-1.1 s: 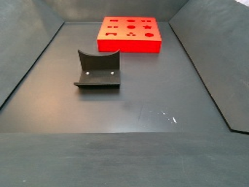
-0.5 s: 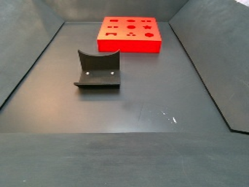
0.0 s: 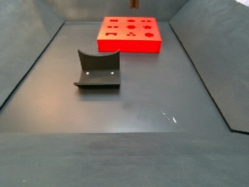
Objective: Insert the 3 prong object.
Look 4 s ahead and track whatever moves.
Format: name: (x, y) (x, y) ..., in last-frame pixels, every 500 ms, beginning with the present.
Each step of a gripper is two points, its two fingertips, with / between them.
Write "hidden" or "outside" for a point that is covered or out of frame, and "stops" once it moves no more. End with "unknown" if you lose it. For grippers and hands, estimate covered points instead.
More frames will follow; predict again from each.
brown three-prong peg: (134, 1) (132, 5) (130, 10) (129, 14) (130, 19) (131, 23) (131, 27) stops
robot gripper: outside outside (122, 5)/(133, 3) (122, 10)/(134, 7) (123, 15)/(134, 13) (124, 21)/(135, 18) (125, 25)/(136, 23) stops

